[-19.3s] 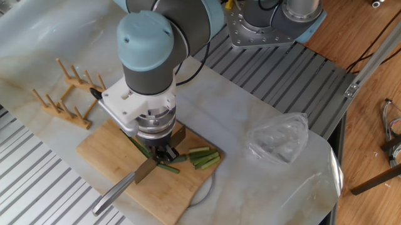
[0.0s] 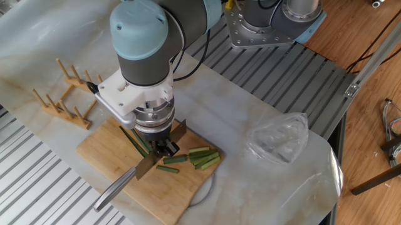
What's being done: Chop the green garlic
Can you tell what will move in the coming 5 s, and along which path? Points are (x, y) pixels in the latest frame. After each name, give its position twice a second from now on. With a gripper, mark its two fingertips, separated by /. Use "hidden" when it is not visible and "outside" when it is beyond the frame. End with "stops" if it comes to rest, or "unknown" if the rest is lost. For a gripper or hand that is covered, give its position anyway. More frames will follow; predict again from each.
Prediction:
steel cleaver: (142, 166) (142, 166) (122, 146) (120, 142) (119, 141) (119, 143) (118, 144) (111, 142) (106, 140) (103, 143) (101, 148)
gripper: (159, 153)/(159, 152) (159, 153)/(159, 152) (143, 131)/(142, 130) (139, 123)/(138, 122) (142, 124)/(141, 124) (142, 126)/(142, 126) (139, 127)/(139, 127) (134, 126)/(134, 126) (129, 124)/(129, 124) (127, 127)/(127, 126) (124, 134)/(124, 134)

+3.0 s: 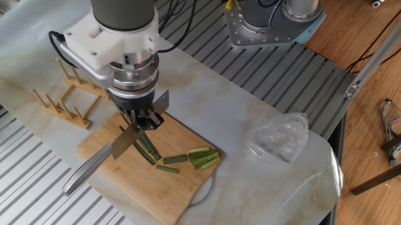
steel cleaver: (118, 144) (111, 142) (106, 140) (103, 143) (101, 148) (97, 152) (94, 156) (94, 156) (99, 153) (101, 153) (103, 153)
gripper: (139, 127)/(139, 127) (134, 126)/(134, 126) (129, 124)/(129, 124) (127, 127)/(127, 126) (124, 134)/(124, 134) (116, 141)/(116, 140) (114, 145)/(113, 145) (116, 144)/(116, 144) (119, 141)/(119, 141) (122, 141)/(122, 141) (124, 142)/(124, 142)

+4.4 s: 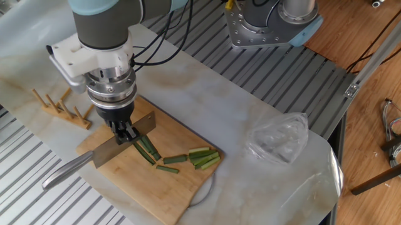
steel cleaver: (101, 153) (102, 153) (104, 154) (106, 154) (109, 154) (113, 152) (115, 151) stops
gripper: (121, 141)/(121, 141) (124, 142)/(124, 142) (125, 144)/(125, 144) (126, 144)/(126, 144) (130, 144)/(130, 143) (134, 141)/(133, 140) stops

